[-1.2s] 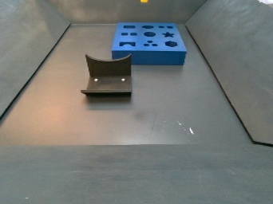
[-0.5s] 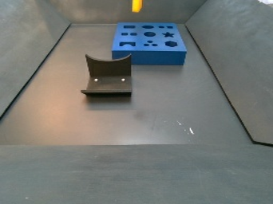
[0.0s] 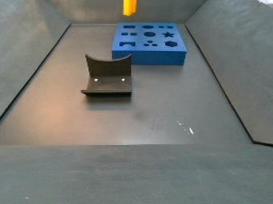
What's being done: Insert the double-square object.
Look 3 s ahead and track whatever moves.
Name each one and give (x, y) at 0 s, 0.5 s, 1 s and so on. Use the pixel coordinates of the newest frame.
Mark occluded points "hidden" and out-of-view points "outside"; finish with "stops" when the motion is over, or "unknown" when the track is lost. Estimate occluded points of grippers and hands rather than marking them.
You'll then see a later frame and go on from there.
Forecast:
yellow double-square peg: (130, 7) (130, 10) (133, 14) (132, 13) (127, 13) (123, 14) (126, 15)

